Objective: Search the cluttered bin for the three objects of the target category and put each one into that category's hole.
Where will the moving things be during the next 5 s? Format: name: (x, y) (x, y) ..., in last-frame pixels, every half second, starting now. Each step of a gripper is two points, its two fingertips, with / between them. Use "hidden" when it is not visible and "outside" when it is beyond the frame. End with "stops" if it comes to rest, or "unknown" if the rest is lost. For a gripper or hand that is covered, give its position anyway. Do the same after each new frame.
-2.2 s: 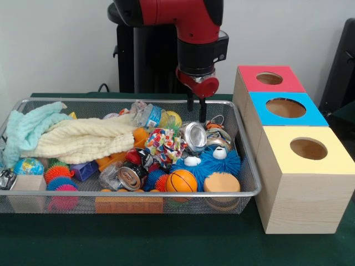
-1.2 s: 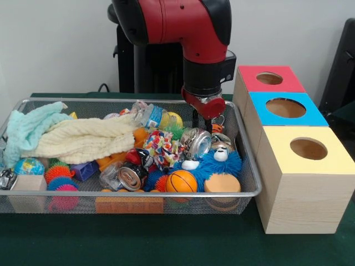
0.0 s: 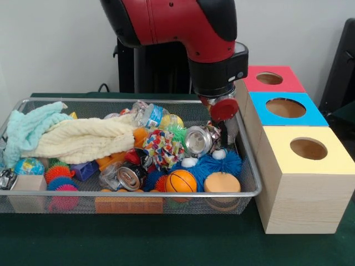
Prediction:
wooden sorting box with three holes: (293, 150) (293, 150) (295, 150) (295, 149) (297, 149) (303, 147) (296, 149) stops
gripper: (222, 140)/(214, 129) (248, 125)/(239, 115) (250, 124)/(241, 115) (250, 126)/(240, 117) (247, 115)/(234, 107) (243, 100)/(229, 92) (227, 95)/(214, 86) (227, 97)/(214, 89) (228, 101)/(214, 96) (218, 98)/(204, 98) (216, 97)/(203, 98)

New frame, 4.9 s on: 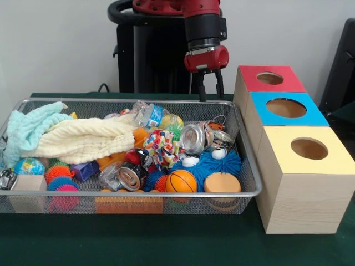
gripper: (217, 97)/(203, 98) (217, 97)/(204, 98) (212, 97)/(199, 97) (184, 97)/(173, 93) (191, 96)/(180, 92) (199, 88)/(189, 83) (208, 83)/(197, 78) (219, 90)/(207, 85) (216, 100)/(204, 94) (195, 101)/(185, 95) (190, 105)/(181, 98)

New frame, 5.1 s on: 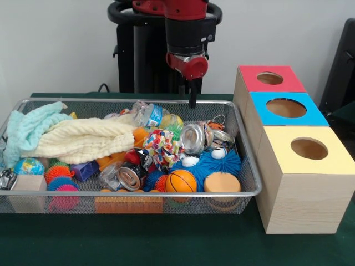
orange striped plush tiger: (214, 129) (214, 129) (215, 130) (217, 129) hidden hidden hidden hidden hidden (204, 127) (198, 125)
crushed silver can: (196, 137) (196, 137) (203, 144) (211, 140) (215, 131) (215, 127) (208, 120) (197, 119) (194, 120) (191, 118) (180, 116)
gripper: (189, 106)/(180, 99) (191, 124)/(181, 116) (205, 138)/(193, 130) (236, 131)/(219, 125) (241, 126)/(224, 122) (238, 120)/(222, 118) (229, 116)/(214, 113) (229, 116)/(214, 113) (222, 128)/(207, 124) (205, 132)/(192, 128) (192, 132)/(186, 129)

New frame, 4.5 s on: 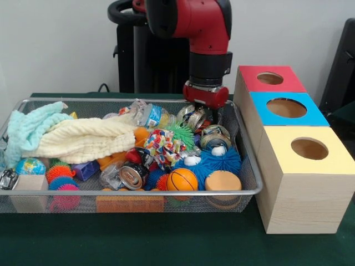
orange striped plush tiger: (204, 127) (198, 125) (197, 124) (202, 122) (210, 116) (213, 111) (231, 82) (262, 48) (285, 38) (292, 37) (288, 34)
crushed silver can: (191, 118) (180, 116) (177, 116) (179, 115) (178, 115) (175, 115) stops
gripper: (204, 132)/(191, 128) (191, 131)/(186, 129) (190, 131)/(188, 130) (195, 128)/(194, 127) (208, 117)/(206, 116) (204, 112)/(203, 111) (227, 78)/(226, 77) (264, 39)/(262, 38) (287, 40)/(285, 39) (286, 38)/(284, 37) (282, 33)/(280, 32)

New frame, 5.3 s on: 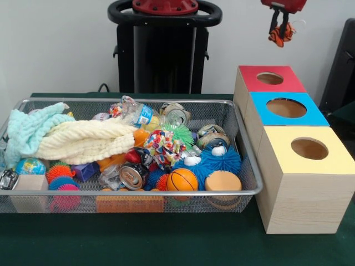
orange striped plush tiger: (281, 34) (265, 40) (259, 46) (256, 49) (253, 54) (252, 56) (257, 54) (270, 45) (282, 39) (287, 42) (284, 47)
gripper: (272, 35)/(270, 34) (254, 41)/(252, 41) (252, 46)/(250, 45) (248, 50)/(247, 49) (245, 55)/(243, 54) (243, 57)/(242, 56) (249, 55)/(248, 54) (268, 39)/(266, 38) (274, 38)/(273, 38) (278, 42)/(277, 41) (275, 47)/(273, 46)

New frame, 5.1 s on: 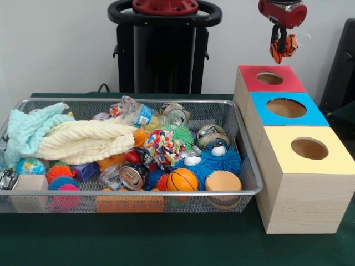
orange striped plush tiger: (283, 48) (271, 52) (266, 61) (274, 70) (291, 73) (300, 74) (292, 70) (264, 66) (263, 64) stops
gripper: (274, 47)/(273, 46) (264, 51)/(262, 50) (254, 59)/(253, 58) (266, 70)/(264, 69) (283, 73)/(281, 72) (292, 74)/(290, 73) (285, 71)/(283, 70) (255, 65)/(253, 65) (256, 64)/(255, 63) stops

